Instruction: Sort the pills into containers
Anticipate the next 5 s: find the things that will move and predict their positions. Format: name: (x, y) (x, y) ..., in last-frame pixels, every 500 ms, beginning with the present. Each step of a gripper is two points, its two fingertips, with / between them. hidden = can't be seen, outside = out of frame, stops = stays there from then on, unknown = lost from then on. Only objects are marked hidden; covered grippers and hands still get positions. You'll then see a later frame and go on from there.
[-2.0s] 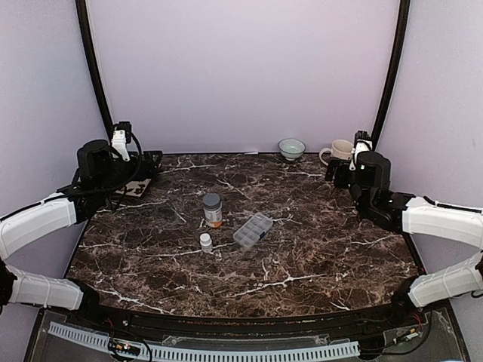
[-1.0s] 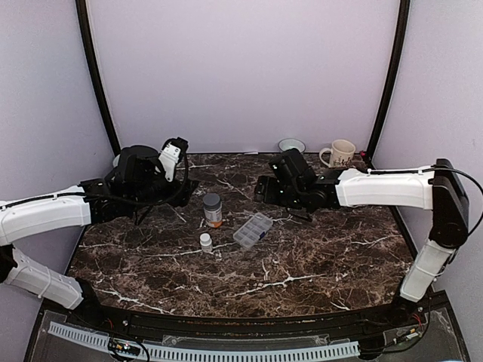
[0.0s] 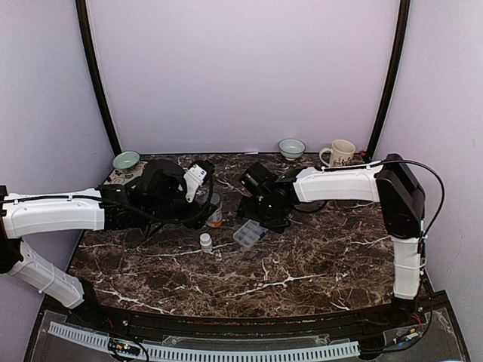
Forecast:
clear plastic pill organizer: (253, 230) (253, 230) (255, 231) (255, 226) (255, 207) (250, 196) (245, 196) (243, 194) (243, 180) (246, 167) (245, 162)
robot's left gripper: (196, 192)/(215, 207) (199, 190)/(217, 206) (199, 193)/(218, 208) (203, 199)/(222, 215) (211, 189)/(229, 198) (226, 196)/(242, 200) (234, 198)/(244, 200) (235, 199)/(239, 199) (234, 188)/(237, 187) (237, 175)/(239, 173) (237, 171)/(237, 168)
robot's right gripper: (243, 217)/(270, 227) (246, 220)/(273, 229) (250, 219)/(270, 223) (249, 218)/(268, 220) (245, 184)/(263, 188) (241, 177)/(258, 181) (233, 176)/(251, 181) (235, 173)/(253, 178) (239, 172)/(262, 178) (259, 159)/(273, 167) (258, 156)/(265, 165)

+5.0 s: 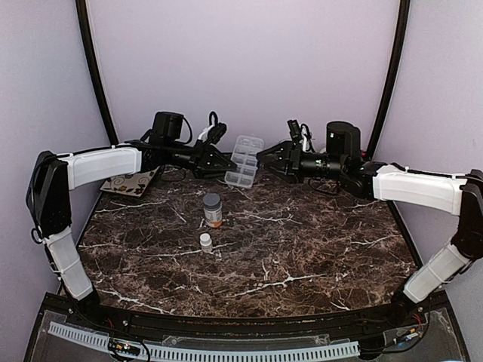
robot's right gripper: (258, 156)/(265, 166) (255, 158)/(257, 165) (257, 161)/(258, 164) (257, 166)/(259, 169) (258, 171)/(260, 173) (258, 176)/(261, 180) (255, 178)/(261, 187) (253, 177)/(259, 185) (256, 166)/(260, 175) (257, 167)/(260, 174) (260, 169)/(261, 175)

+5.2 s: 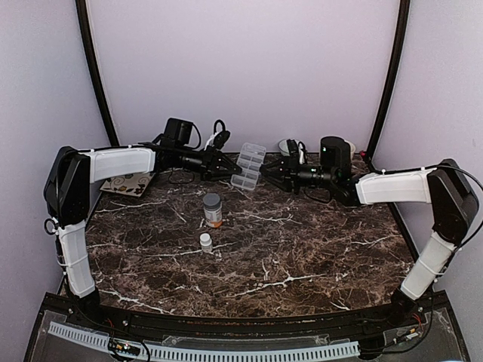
clear plastic pill organizer: (248, 166) (248, 168) (248, 169) (248, 170) (252, 179) (264, 196) (272, 205) (270, 208) (271, 214) stops
robot's left gripper: (241, 174)/(242, 172) (241, 176)/(242, 174) (241, 177)/(242, 174) (241, 177)/(242, 175) (240, 182)/(242, 178) (238, 194)/(242, 190) (237, 188)/(242, 185) (242, 184)/(248, 182) (247, 190)/(253, 188) (252, 197)/(259, 197) (257, 206)/(265, 210)
robot's right gripper: (261, 170)/(263, 175) (263, 168)/(264, 172) (263, 171)/(264, 174) (262, 173)/(262, 173) (266, 180)/(266, 180) (271, 190)/(271, 190) (272, 197)/(272, 197) (270, 199)/(272, 200) (266, 200)/(276, 207) (264, 198)/(274, 206) (264, 196)/(273, 205)

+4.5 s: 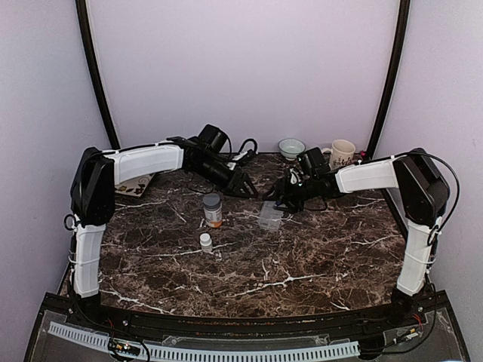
robot's left gripper: (252, 197)/(259, 197) (257, 206)/(265, 210) (262, 212)/(272, 219) (257, 207)/(269, 214) (261, 205)/(272, 211) (256, 209)/(266, 213) (258, 209)/(264, 212) stops
robot's right gripper: (264, 198)/(274, 206) (264, 196)/(273, 205) (262, 195)/(270, 205) (260, 194)/(269, 204) (259, 193)/(267, 203) (259, 191)/(266, 202) (259, 194)/(267, 205) (263, 196)/(271, 207) (273, 199)/(278, 205) (276, 205)/(277, 206) (274, 208)/(275, 208)

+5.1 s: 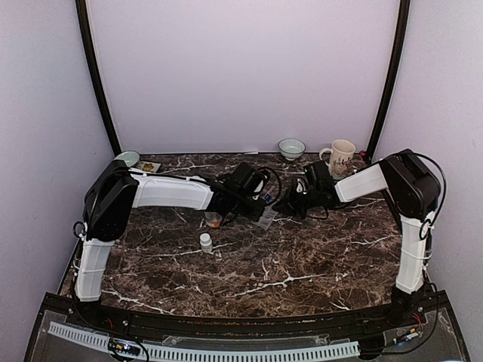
clear plastic pill organizer: (266, 210) (263, 209) (261, 208) (260, 207) stops
robot's left gripper: (255, 205)/(262, 209) (249, 198)/(257, 202) (244, 199)/(251, 203) (243, 197)/(251, 201) (239, 196)/(248, 200) (237, 195)/(247, 200) (227, 194)/(239, 200) (227, 195)/(239, 200) (228, 194)/(239, 200) (236, 181)/(249, 187) (239, 176)/(252, 182)
robot's right gripper: (274, 208)/(274, 208) (274, 208)/(274, 208) (274, 208)/(274, 208) (274, 206)/(274, 206) (273, 206)/(273, 206) (273, 205)/(274, 205) (273, 203)/(274, 205) (273, 202)/(276, 204) (278, 190)/(283, 192) (281, 187)/(287, 189) (281, 195)/(287, 196)

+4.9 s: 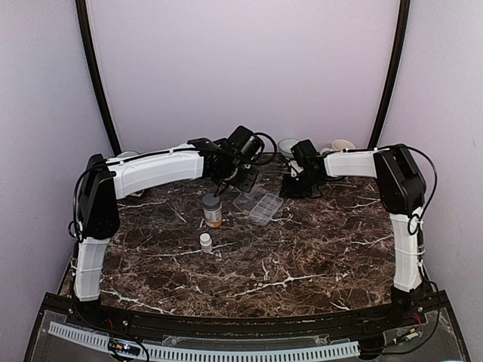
clear plastic pill organizer: (258, 205) (259, 208) (254, 208) (248, 209) (243, 209) stops
robot's left gripper: (239, 175)/(251, 181) (246, 203)/(256, 209) (246, 199)/(256, 205) (239, 189)/(250, 195) (207, 179)/(219, 183) (191, 186)/(205, 187) (172, 194)/(190, 190) (166, 205)/(183, 198) (170, 211)/(185, 203) (173, 211)/(188, 204) (174, 213)/(189, 205)
robot's right gripper: (281, 195)/(287, 196) (282, 196)/(288, 197) (279, 203)/(285, 204) (271, 214)/(277, 215) (265, 223)/(271, 223) (266, 227)/(273, 227) (242, 185)/(261, 179) (209, 194)/(228, 184) (202, 202)/(220, 192) (203, 206)/(221, 197) (203, 208)/(219, 200)

